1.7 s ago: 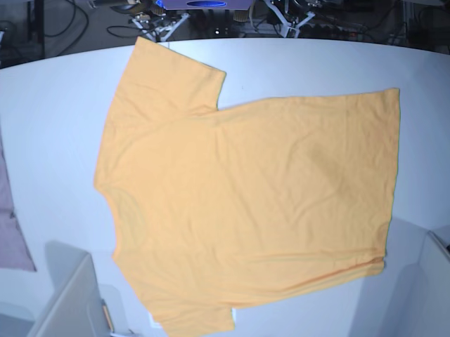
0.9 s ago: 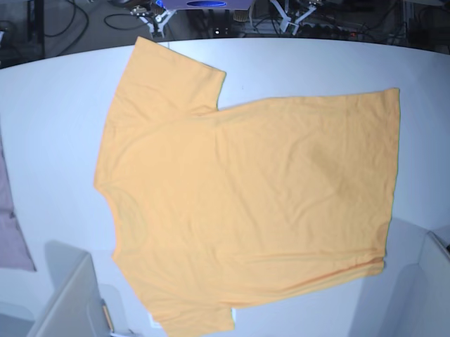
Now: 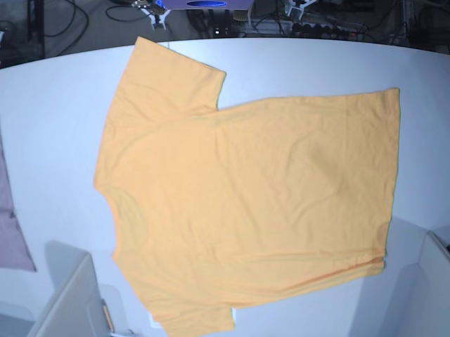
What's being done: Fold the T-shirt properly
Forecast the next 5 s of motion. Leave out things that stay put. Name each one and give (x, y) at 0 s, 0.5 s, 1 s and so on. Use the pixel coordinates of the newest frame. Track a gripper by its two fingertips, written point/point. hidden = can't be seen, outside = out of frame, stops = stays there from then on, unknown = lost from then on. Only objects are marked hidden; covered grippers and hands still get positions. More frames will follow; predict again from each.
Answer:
robot's left gripper: outside outside outside outside (325, 17)/(325, 17) (387, 47)/(367, 48) (389, 56)/(373, 60) (411, 71)/(397, 76) (404, 74)/(392, 81) (399, 92)/(389, 101) (392, 94)/(384, 102)
robot's right gripper: (167, 0)/(167, 0) outside outside outside (131, 58)/(131, 58) (121, 98)/(107, 88) (112, 96)/(100, 85) (138, 91)/(128, 84) (134, 83)/(134, 83) stops

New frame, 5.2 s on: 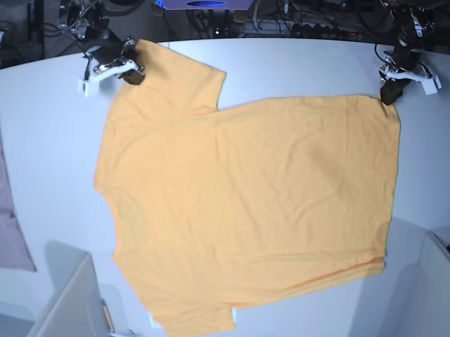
yellow T-shirt: (240, 191) (240, 191) (242, 185) (242, 175) (243, 176) (245, 178) (245, 185) (246, 195) (248, 202) (249, 205) (250, 206)
robot's left gripper: (388, 94)/(384, 98) (393, 90)/(393, 90) (394, 82)/(394, 82) (398, 70)/(397, 70) (401, 81)/(401, 81) (402, 94)/(402, 94) (406, 111)/(405, 112) (417, 122)/(416, 122) (419, 131)/(418, 131) (413, 141)/(413, 142) (417, 148)/(416, 148)
robot's right gripper: (134, 83)/(134, 83) (134, 83)/(134, 83) (134, 73)/(134, 73) (136, 57)/(135, 57) (144, 68)/(144, 68) (138, 109)/(138, 109) (142, 138)/(142, 137) (139, 157)/(139, 157) (140, 177)/(140, 177) (142, 191)/(142, 191) (156, 200)/(156, 200)

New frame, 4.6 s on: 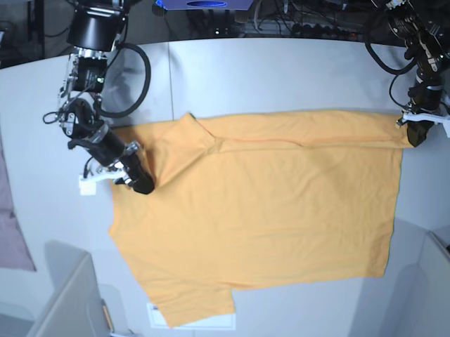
yellow T-shirt: (250, 206) (250, 207) (250, 207) (250, 207) (250, 207) (250, 207) (250, 206) (252, 202) (251, 177) (250, 154) (249, 148)
robot's left gripper: (413, 143)/(413, 143) (414, 145)/(414, 145) (409, 155)/(409, 155) (426, 167)/(410, 183) (427, 110)/(409, 124) (408, 106)/(395, 123) (400, 121)/(390, 134) (396, 118)/(396, 119) (402, 95)/(402, 96) (403, 71)/(402, 72) (404, 69)/(403, 70)
robot's right gripper: (143, 193)/(143, 193) (155, 200)/(155, 200) (145, 199)/(145, 199) (113, 194)/(109, 187) (103, 140)/(98, 124) (111, 148)/(107, 132) (108, 155)/(104, 139) (107, 139)/(106, 138) (103, 109)/(103, 108) (102, 81)/(102, 81) (103, 72)/(102, 72)

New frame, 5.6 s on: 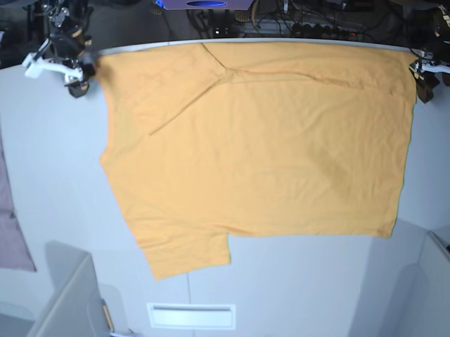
yellow T-shirt: (250, 145) (250, 145) (250, 145) (250, 145) (250, 145) (250, 145) (250, 145) (250, 145) (250, 145) (250, 140) (250, 133)
robot's left gripper: (443, 85)/(422, 99) (435, 128)/(427, 132) (434, 139)/(434, 139) (435, 141)/(435, 142) (429, 144)/(429, 144) (438, 189)/(416, 201) (401, 209)/(379, 217) (398, 207)/(387, 211) (394, 216)/(394, 216) (396, 214)/(395, 214) (398, 200)/(397, 200)
robot's right gripper: (74, 97)/(68, 80) (61, 192)/(56, 175) (89, 228)/(79, 213) (131, 241)/(118, 229) (136, 238)/(129, 233) (132, 232)/(132, 232) (129, 232)/(129, 231) (129, 231)/(128, 230) (128, 234)/(128, 234) (118, 235)/(117, 235) (108, 209)/(108, 209)

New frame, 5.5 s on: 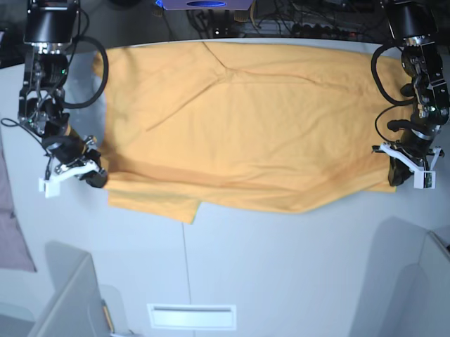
yellow T-shirt: (250, 126) (251, 116) (251, 111) (251, 107) (251, 105) (250, 100) (250, 99) (251, 98) (251, 96) (251, 102) (251, 110)
robot's left gripper: (392, 182)/(391, 182) (400, 168)/(399, 168) (398, 164)/(397, 164) (401, 157)/(400, 157) (400, 151)/(399, 150) (400, 140)/(399, 139) (398, 129)/(397, 129) (403, 123)/(402, 123) (403, 111)/(402, 111) (443, 137)/(423, 133) (406, 116)/(406, 116)
robot's right gripper: (99, 189)/(98, 189) (105, 166)/(105, 166) (101, 143)/(101, 143) (98, 137)/(98, 136) (101, 115)/(101, 115) (90, 106)/(90, 106) (93, 95)/(93, 95) (98, 90)/(98, 90) (99, 86)/(99, 86) (94, 101)/(86, 95) (128, 95)/(128, 95)

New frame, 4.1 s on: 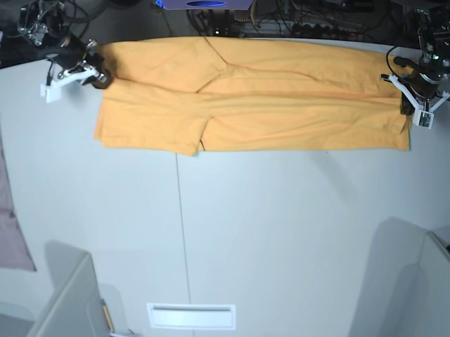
yellow T-shirt: (252, 95) (251, 103) (251, 111) (248, 121) (243, 134) (240, 143) (240, 143) (243, 142) (263, 141) (258, 141) (236, 142)
robot's left gripper: (403, 111)/(402, 110) (435, 137)/(417, 134) (405, 111)/(405, 111) (392, 150)/(392, 150) (418, 165)/(418, 165) (424, 147)/(394, 146) (399, 151)/(374, 156) (381, 150)/(376, 151) (408, 152)/(407, 152) (381, 151)/(379, 151) (319, 157)/(317, 157)
robot's right gripper: (102, 89)/(98, 85) (97, 100)/(92, 96) (129, 95)/(129, 95) (120, 140)/(120, 140) (117, 158)/(117, 158) (139, 129)/(139, 129) (144, 128)/(144, 128) stops

